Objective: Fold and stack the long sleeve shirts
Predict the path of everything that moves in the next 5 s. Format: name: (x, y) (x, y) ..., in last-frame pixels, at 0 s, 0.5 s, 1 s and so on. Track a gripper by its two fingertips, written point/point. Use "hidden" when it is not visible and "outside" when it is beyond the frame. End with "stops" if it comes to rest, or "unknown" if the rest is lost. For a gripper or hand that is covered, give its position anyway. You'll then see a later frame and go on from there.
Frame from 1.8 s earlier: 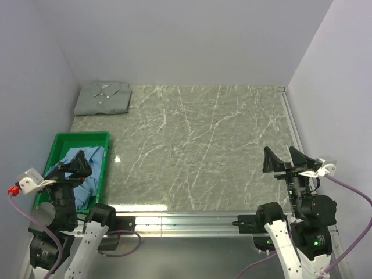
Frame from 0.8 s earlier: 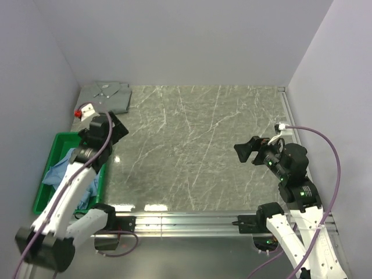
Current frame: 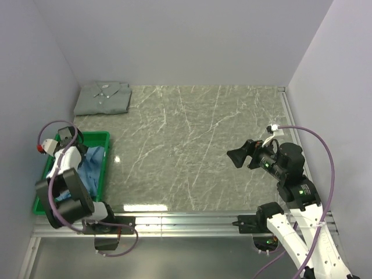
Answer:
light blue long sleeve shirt: (76, 176) (76, 174) (97, 111) (172, 102) (190, 123) (196, 144) (196, 144) (196, 144) (197, 144) (198, 144) (197, 141)
robot's left gripper: (72, 175)/(80, 157) (76, 164)/(76, 164) (96, 91)/(96, 91) (167, 74)/(170, 73) (148, 116)/(163, 110) (136, 150)/(148, 141) (150, 155)/(158, 145) (160, 153)/(165, 146) (159, 144)/(159, 144) (154, 137)/(154, 137) (146, 117)/(146, 117)
robot's right gripper: (228, 151)/(243, 149) (227, 153)/(242, 152) (227, 153)/(242, 152) (229, 151)/(244, 150) (225, 151)/(241, 151) (211, 154)/(226, 154) (209, 155)/(224, 155) (209, 154)/(224, 154) (216, 153)/(230, 154) (221, 155)/(224, 155) (236, 134)/(236, 134)

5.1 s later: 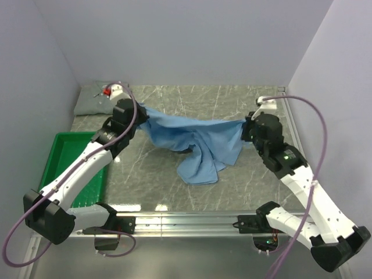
light blue long sleeve shirt: (196, 141) (185, 123) (177, 109) (176, 116) (180, 134) (185, 148) (187, 148) (188, 148) (194, 148) (202, 147) (202, 147)
robot's left gripper: (144, 109)/(144, 109) (137, 70)/(137, 70) (116, 50)/(116, 50) (121, 50)/(121, 50) (159, 71)/(160, 70) (155, 69)/(172, 65) (135, 113)/(154, 108) (125, 139)/(142, 134) (123, 137)/(140, 132) (125, 138)/(142, 133) (126, 141)/(143, 136)
robot's right gripper: (244, 125)/(244, 125) (270, 96)/(270, 96) (289, 82)/(289, 82) (297, 81)/(297, 81) (278, 80)/(278, 80) (265, 76)/(281, 80) (229, 141)/(242, 143) (226, 175)/(235, 178) (238, 164)/(245, 170) (240, 145)/(250, 151) (195, 161)/(207, 160)

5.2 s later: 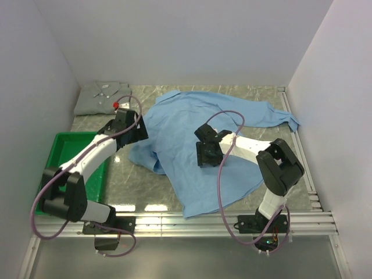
light blue long sleeve shirt: (202, 147) (202, 147) (203, 147) (199, 150) (195, 151) (194, 152) (194, 152) (194, 152) (192, 151) (189, 151) (188, 151)
robot's left gripper: (127, 140)/(145, 135) (138, 119)/(154, 115) (141, 121)/(151, 120) (140, 141)/(140, 141) (133, 170)/(139, 164) (131, 120)/(147, 116) (147, 107)/(159, 107) (157, 108)/(164, 108) (158, 105)/(158, 105) (149, 103)/(149, 103) (136, 105)/(148, 98)
robot's right gripper: (202, 166)/(214, 165) (218, 162)/(235, 165) (237, 164)/(249, 173) (240, 152)/(249, 161) (236, 134)/(246, 142) (219, 138)/(233, 142) (219, 156)/(233, 160) (218, 157)/(232, 161) (220, 160)/(233, 164) (223, 161)/(236, 165) (233, 153)/(246, 158)

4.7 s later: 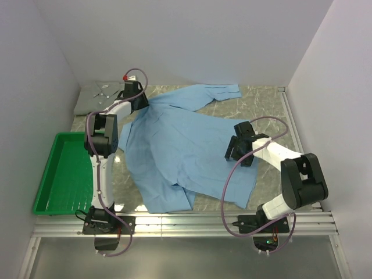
light blue long sleeve shirt: (188, 151) (188, 151) (188, 150) (192, 145) (197, 144) stops
robot's left gripper: (143, 105)/(148, 104) (135, 109)/(149, 101) (126, 144)/(142, 138) (121, 141)/(137, 135) (125, 149)/(141, 142) (131, 165)/(142, 157) (139, 164)/(144, 160) (139, 163)/(139, 163) (134, 159)/(137, 157) (134, 173)/(145, 166) (140, 180)/(151, 172)
robot's right gripper: (228, 159)/(241, 164) (242, 146)/(252, 152) (241, 143)/(249, 148) (244, 130)/(251, 135) (252, 126)/(260, 133) (243, 157)/(252, 166) (242, 161)/(251, 170) (246, 158)/(254, 167) (255, 153)/(264, 163) (258, 161)/(269, 171) (227, 169)/(240, 172)

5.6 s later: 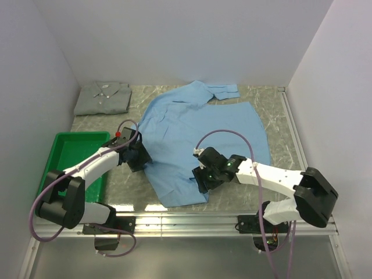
robot's left gripper: (144, 168)/(152, 162) (143, 168)/(152, 162) (143, 167)/(151, 162) (141, 165)/(149, 160) (141, 165)/(149, 160) (137, 170)/(148, 163) (137, 178)/(146, 172) (135, 179)/(145, 173) (136, 180)/(146, 174) (141, 177)/(144, 176) (143, 177)/(143, 177)
robot's right gripper: (200, 191)/(209, 186) (199, 182)/(207, 179) (203, 184)/(203, 184) (209, 201)/(209, 201) (204, 212)/(212, 207) (219, 169)/(232, 171) (234, 161)/(243, 167) (243, 156)/(256, 166) (260, 170)/(269, 183) (259, 173)/(266, 184) (260, 175)/(264, 181)

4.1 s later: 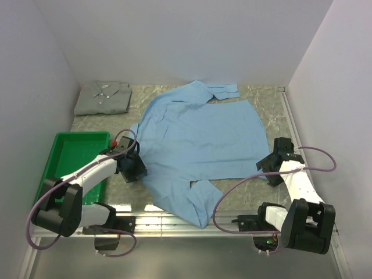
light blue long sleeve shirt: (198, 148) (198, 148) (197, 148) (196, 147) (196, 144) (196, 141) stops
robot's left gripper: (137, 180)/(146, 174) (142, 177)/(143, 176) (142, 177)/(142, 177) (139, 176)/(139, 176) (137, 165)/(138, 165) (138, 159)/(139, 159) (137, 156)/(141, 154) (127, 148)/(141, 140) (128, 152)/(138, 147) (124, 160)/(136, 154) (118, 156)/(132, 148)
robot's right gripper: (260, 170)/(269, 183) (259, 172)/(266, 183) (261, 177)/(263, 179) (264, 177)/(264, 177) (266, 163)/(266, 163) (262, 151)/(262, 151) (258, 145)/(260, 147) (244, 129)/(255, 137) (240, 142)/(248, 148) (227, 136)/(239, 139) (194, 185)/(203, 176)

